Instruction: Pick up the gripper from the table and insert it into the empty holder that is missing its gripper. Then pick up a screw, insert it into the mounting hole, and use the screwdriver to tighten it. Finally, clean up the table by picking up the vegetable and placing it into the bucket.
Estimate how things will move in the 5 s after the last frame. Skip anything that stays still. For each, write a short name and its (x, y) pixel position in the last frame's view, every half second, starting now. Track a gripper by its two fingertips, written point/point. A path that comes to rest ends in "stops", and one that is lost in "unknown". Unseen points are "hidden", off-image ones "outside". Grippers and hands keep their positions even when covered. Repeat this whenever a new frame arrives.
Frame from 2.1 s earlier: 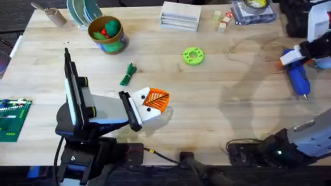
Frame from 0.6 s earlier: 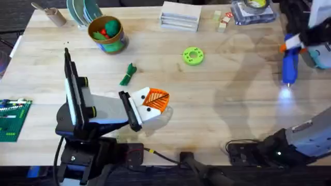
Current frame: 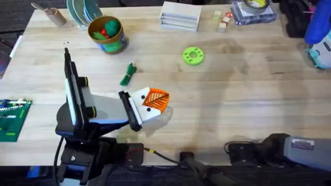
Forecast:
blue electric screwdriver: (321, 17) (300, 25) (267, 18) (234, 10) (202, 11) (174, 22) (146, 33) (129, 40) (128, 38) (135, 33) (172, 12)
right gripper: (317, 3)/(330, 6) (296, 2)/(313, 5) (261, 1)/(279, 3) (227, 0)/(244, 1) (193, 5)/(211, 2) (162, 16)/(178, 7) (131, 28)/(146, 12) (112, 36)/(127, 16) (112, 37)/(126, 18) (120, 33)/(134, 17) (163, 5)/(174, 3)

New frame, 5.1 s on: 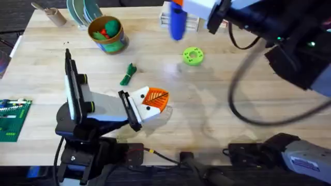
blue electric screwdriver: (179, 7) (243, 35) hidden hidden (231, 46) hidden hidden hidden (231, 46) stops
left gripper: (168, 92)/(169, 94) (168, 92)/(169, 94) (168, 92)/(169, 94) (168, 92)/(169, 94) (164, 86)/(172, 101) (161, 81)/(176, 106) (154, 77)/(173, 100) (132, 73)/(155, 88) (104, 68)/(130, 76) (106, 69)/(133, 76) (117, 72)/(142, 78)
right gripper: (172, 0)/(182, 0) (234, 40)/(235, 29) (224, 50)/(227, 35) (217, 57)/(224, 32) (212, 45)/(220, 26) (192, 34)/(207, 21) (174, 33)/(194, 21) (174, 35)/(196, 23) (181, 34)/(203, 25) (183, 35)/(206, 26) (184, 36)/(206, 26)

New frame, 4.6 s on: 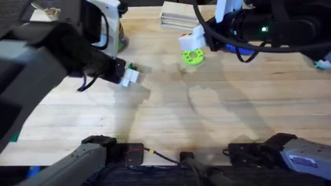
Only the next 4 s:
green toy vegetable bundle: (128, 74) (128, 74) (122, 61) (116, 48) (111, 37) (108, 35) (104, 33) stops
left gripper: (108, 70)/(134, 76) (119, 73)/(144, 79) (115, 59)/(134, 64) (112, 46)/(125, 49) (107, 34)/(117, 36) (99, 29)/(115, 30) (91, 25)/(114, 24) (82, 22)/(108, 22) (72, 22)/(99, 24)
right gripper: (184, 35)/(206, 26) (184, 36)/(206, 26) (184, 36)/(206, 26) (184, 36)/(206, 26) (183, 36)/(206, 27) (183, 38)/(205, 29) (182, 40)/(204, 30) (188, 35)/(209, 26) (198, 26)/(218, 17)

